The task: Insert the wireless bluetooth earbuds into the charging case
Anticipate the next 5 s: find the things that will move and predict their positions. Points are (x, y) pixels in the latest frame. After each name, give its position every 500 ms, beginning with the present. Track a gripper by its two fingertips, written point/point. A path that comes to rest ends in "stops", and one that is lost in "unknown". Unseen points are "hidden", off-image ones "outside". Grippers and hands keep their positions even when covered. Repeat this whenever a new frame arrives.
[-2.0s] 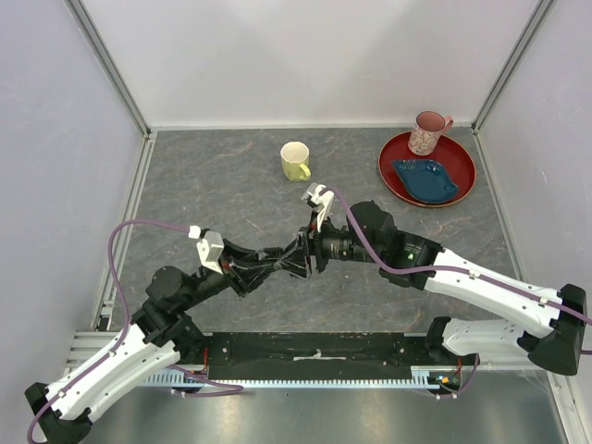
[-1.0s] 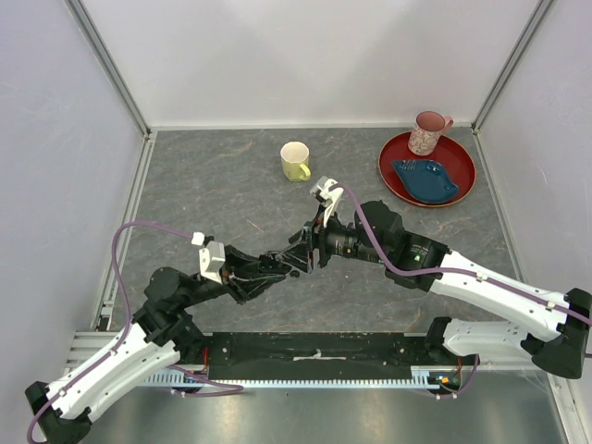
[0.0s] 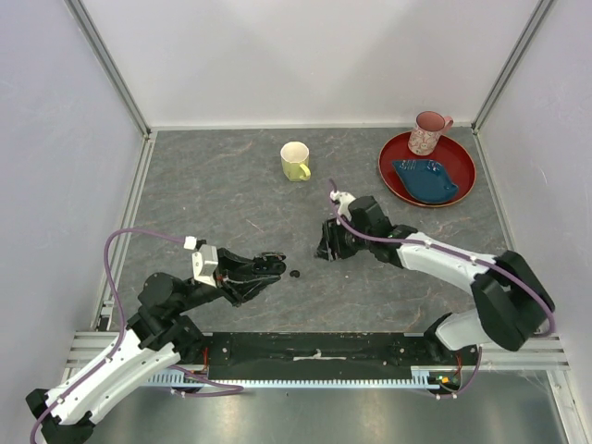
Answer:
black charging case: (271, 263) (271, 262) (271, 262) (271, 261) (270, 260) (269, 259) (267, 256) (266, 255) stops
black earbud: (294, 274) (294, 274) (294, 274) (293, 274) (291, 275) (291, 274) (291, 272) (291, 272) (288, 274) (294, 261) (311, 238)
robot's left gripper: (278, 266)/(280, 274) (278, 264)/(281, 273) (278, 264)/(281, 273) (278, 264)/(281, 272) (277, 262)/(280, 271) (277, 262)/(280, 271) (275, 259)/(278, 267) (274, 258)/(277, 266) stops
robot's right gripper: (315, 254)/(327, 250) (304, 271)/(313, 267) (298, 270)/(306, 266) (293, 276)/(300, 272) (294, 274)/(296, 273) (296, 274)/(297, 274) (295, 261)/(300, 260) (289, 271)/(297, 268) (291, 272)/(293, 272) (296, 271)/(297, 271) (313, 233)/(313, 233)

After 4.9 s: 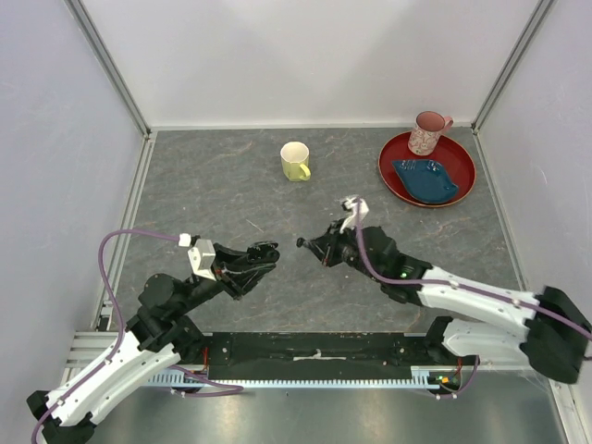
black earbud: (301, 242) (341, 252) (379, 270) hidden hidden hidden hidden hidden hidden (352, 250) hidden
robot's right gripper: (306, 242)/(306, 242) (316, 217)/(320, 216) (372, 237)/(383, 240) (369, 270)/(378, 270) (372, 271)/(380, 270) (374, 267)/(382, 266) (378, 265)/(382, 264) (369, 261)/(369, 261) (347, 251)/(355, 253) (357, 240)/(367, 243) (346, 240)/(354, 239)

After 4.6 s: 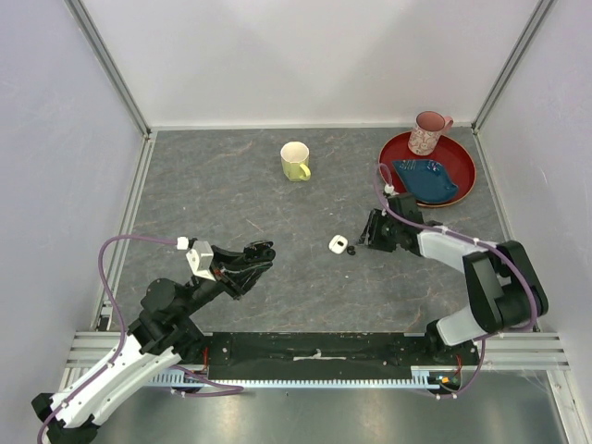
black charging case: (260, 251) (261, 250) (262, 250) (262, 250) (262, 250) (262, 250) (263, 243) (262, 233) (261, 228) stops
black earbud: (352, 250) hidden hidden hidden hidden hidden (326, 212) (288, 212) hidden hidden hidden
robot's left gripper: (267, 254)/(271, 261) (269, 254)/(274, 260) (269, 254)/(274, 260) (269, 254)/(274, 260) (269, 254)/(274, 260) (270, 254)/(274, 260) (269, 245)/(275, 252) (267, 232)/(273, 238) (263, 224)/(270, 230) stops
robot's right gripper: (358, 242)/(368, 245) (343, 244)/(351, 243) (344, 251)/(352, 249) (344, 251)/(352, 249) (350, 249)/(356, 248) (355, 247)/(355, 247) (336, 215)/(336, 215) (297, 207)/(297, 207) (272, 218)/(272, 218) (268, 225)/(268, 225) (266, 227)/(266, 227)

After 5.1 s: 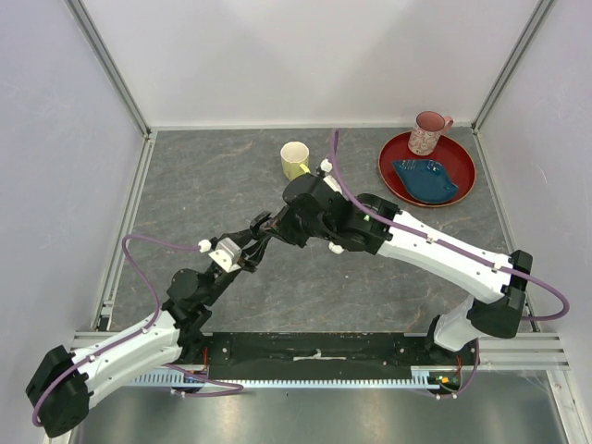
black charging case: (262, 224) (263, 224) (264, 225) (263, 226) (259, 225) (262, 232) (271, 247) (274, 250) (279, 245) (287, 247) (298, 250)
robot's left gripper: (267, 223)/(274, 229) (268, 224)/(274, 230) (268, 224)/(275, 230) (268, 223)/(275, 229) (266, 222)/(273, 228) (267, 230)/(273, 237) (280, 247)/(284, 256) (282, 248)/(286, 256) (284, 242)/(289, 248) (289, 254)/(295, 256) (301, 250)/(306, 251)
robot's right gripper: (265, 227)/(265, 227) (264, 229)/(264, 229) (262, 230)/(263, 230) (257, 221)/(266, 229) (265, 209)/(274, 215) (271, 207)/(292, 207) (261, 220)/(283, 214) (273, 241)/(294, 234) (287, 235)/(315, 231) (328, 224)/(357, 228) (327, 236)/(354, 238)

